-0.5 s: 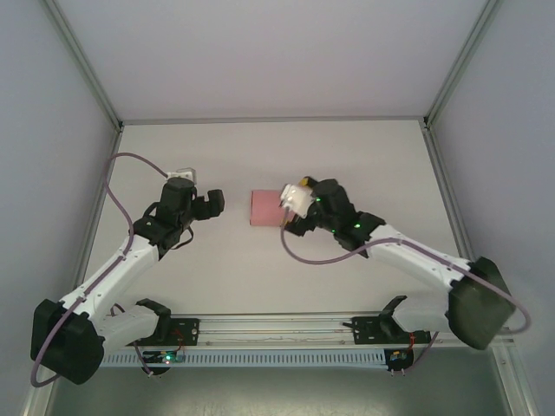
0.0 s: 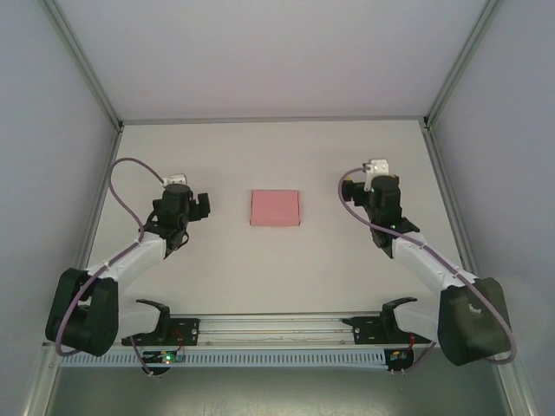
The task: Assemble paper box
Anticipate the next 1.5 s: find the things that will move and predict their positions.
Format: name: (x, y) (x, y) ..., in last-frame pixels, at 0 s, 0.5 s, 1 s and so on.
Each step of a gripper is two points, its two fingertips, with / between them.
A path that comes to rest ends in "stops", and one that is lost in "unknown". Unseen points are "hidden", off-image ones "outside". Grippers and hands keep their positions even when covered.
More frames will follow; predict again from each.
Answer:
robot's left gripper: (168, 197)/(199, 192) (161, 192)/(193, 190) (158, 198)/(188, 194) (158, 196)/(188, 193)
robot's right gripper: (350, 176)/(382, 175) (368, 186)/(399, 189) stops

